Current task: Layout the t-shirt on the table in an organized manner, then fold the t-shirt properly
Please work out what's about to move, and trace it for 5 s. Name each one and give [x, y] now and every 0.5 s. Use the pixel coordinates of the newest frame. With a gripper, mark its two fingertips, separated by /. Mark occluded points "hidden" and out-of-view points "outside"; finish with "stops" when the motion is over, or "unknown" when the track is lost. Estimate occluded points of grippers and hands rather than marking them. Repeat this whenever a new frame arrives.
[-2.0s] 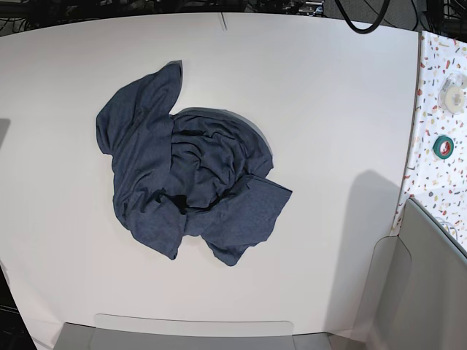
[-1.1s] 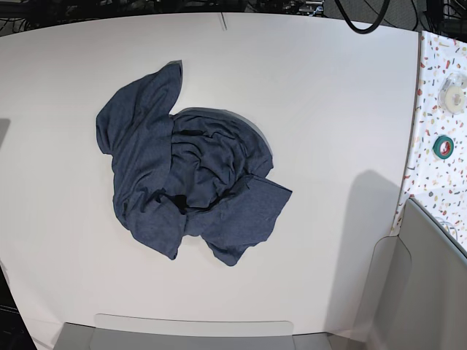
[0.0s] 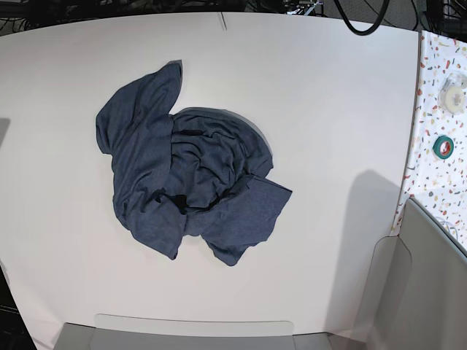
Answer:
robot's left gripper: outside outside outside outside [281, 24]/[280, 24] [271, 100]/[270, 99] [278, 128]/[273, 126] [299, 165]/[287, 159] [284, 184]/[274, 175] [278, 181]/[265, 171] [276, 170]/[264, 160]
robot's right gripper: outside outside outside outside [51, 44]/[51, 44] [41, 130]/[41, 130] [96, 155]/[96, 155] [131, 189]/[117, 188] [163, 204]/[146, 204] [141, 196]/[125, 198] [150, 209]/[134, 211]

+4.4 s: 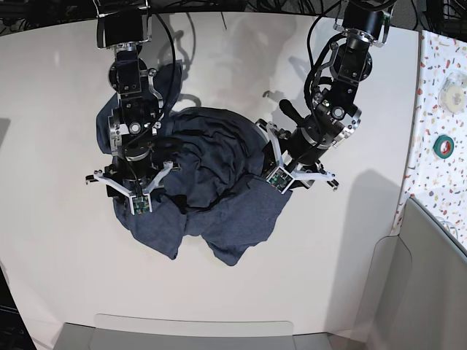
dark blue t-shirt: [187, 168] [186, 170] [184, 173] [180, 169] [162, 154] [150, 146] [147, 146] [147, 146] [145, 146] stops
robot's left gripper: [278, 186]/[265, 176] [276, 170]/[264, 160] [275, 165]/[262, 155] [274, 165]/[262, 155] [275, 158]/[263, 148] [272, 147]/[259, 137] [274, 141]/[262, 130] [274, 139]/[262, 129] [274, 139]/[262, 129] [274, 139]/[262, 128] [274, 133]/[262, 123]
robot's right gripper: [142, 196]/[126, 197] [149, 206]/[133, 209] [130, 209]/[130, 209] [55, 204]/[54, 203] [5, 133]/outside [41, 165]/[26, 159] [195, 193]/[180, 200] [202, 172]/[191, 181] [202, 163]/[192, 173] [202, 170]/[192, 180] [183, 196]/[183, 196]

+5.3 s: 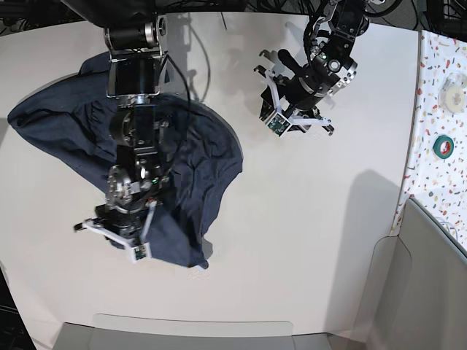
dark blue t-shirt: [140, 149] [129, 152] [117, 155] [106, 157] [106, 157] [106, 157] [106, 157] [135, 167] [168, 178] [187, 184] [187, 184]
robot's left gripper: [274, 127]/[262, 117] [273, 119]/[261, 109] [258, 110]/[256, 108] [184, 132]/[184, 132] [164, 105]/[163, 105] [134, 106]/[134, 106] [133, 82]/[133, 82] [211, 122]/[211, 122] [315, 190]/[315, 190] [299, 240]/[291, 241] [278, 142]/[278, 142]
robot's right gripper: [104, 227]/[104, 227] [16, 175]/[9, 174] [31, 195]/[24, 194] [51, 200]/[51, 200] [59, 229]/[59, 229] [35, 194]/[35, 194] [38, 192]/[38, 192] [35, 180]/[35, 180] [52, 151]/[52, 151] [70, 133]/[70, 133] [93, 226]/[93, 226]

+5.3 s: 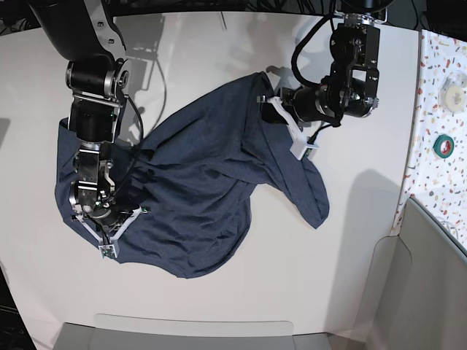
dark blue t-shirt: [187, 184] [163, 167] [149, 149] [144, 145] [144, 145] [144, 145] [144, 145] [144, 145] [143, 141] stops
robot's left gripper: [262, 115]/[262, 115] [279, 131]/[279, 131] [297, 159]/[296, 159] [294, 149]/[281, 145] [277, 140]/[264, 135] [248, 145]/[236, 139] [247, 170]/[235, 165] [244, 160]/[232, 155] [240, 138]/[231, 133] [250, 163]/[249, 162] [259, 152]/[258, 151]
robot's right gripper: [121, 220]/[121, 220] [59, 169]/[59, 169] [55, 117]/[55, 117] [83, 196]/[83, 196] [94, 199]/[94, 199] [95, 197]/[95, 197] stops

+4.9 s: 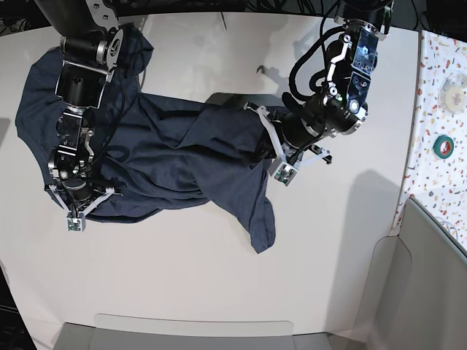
dark blue t-shirt: [146, 140] [147, 140] [147, 140] [147, 140] [148, 140] [151, 139] [159, 132] [177, 129] [181, 129] stops
robot's left gripper: [257, 152]/[256, 152] [261, 152]/[259, 151] [261, 148]/[259, 146] [268, 144]/[265, 143] [265, 142]/[264, 142] [274, 104]/[274, 103] [301, 67]/[301, 67] [353, 99]/[353, 99] [360, 99]/[350, 91] [377, 145]/[376, 144] [285, 200]/[283, 199]
robot's right gripper: [93, 195]/[93, 195] [93, 195]/[93, 195] [93, 195]/[93, 195] [93, 193]/[93, 193] [95, 193]/[95, 193] [94, 193]/[94, 193] [94, 193]/[94, 193] [89, 195]/[89, 195] [80, 196]/[80, 196] [47, 205]/[47, 205] [80, 179]/[80, 179]

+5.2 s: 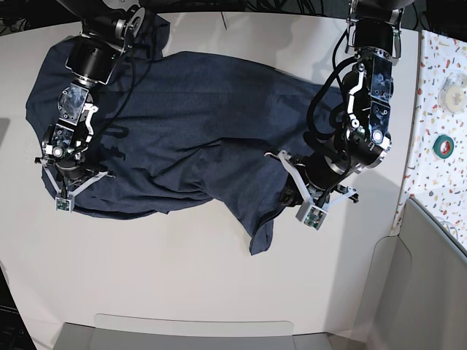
dark blue t-shirt: [181, 129] [181, 129] [181, 129] [181, 129] [181, 129] [182, 131] [184, 134] [184, 135] [185, 137] stops
robot's left gripper: [283, 198]/[281, 197] [259, 209]/[257, 208] [242, 218]/[239, 216] [237, 232]/[234, 231] [247, 233]/[244, 232] [265, 225]/[262, 224] [282, 226]/[279, 226] [284, 223]/[280, 222] [304, 220]/[300, 220] [326, 218]/[322, 217] [327, 219]/[324, 218]
robot's right gripper: [83, 177]/[83, 177] [83, 171]/[83, 171] [83, 172]/[83, 172] [79, 185]/[79, 185] [71, 191]/[71, 191] [76, 189]/[76, 189] [93, 199]/[93, 199] [112, 202]/[112, 202] [89, 202]/[89, 202] [58, 186]/[58, 186] [81, 224]/[81, 224]

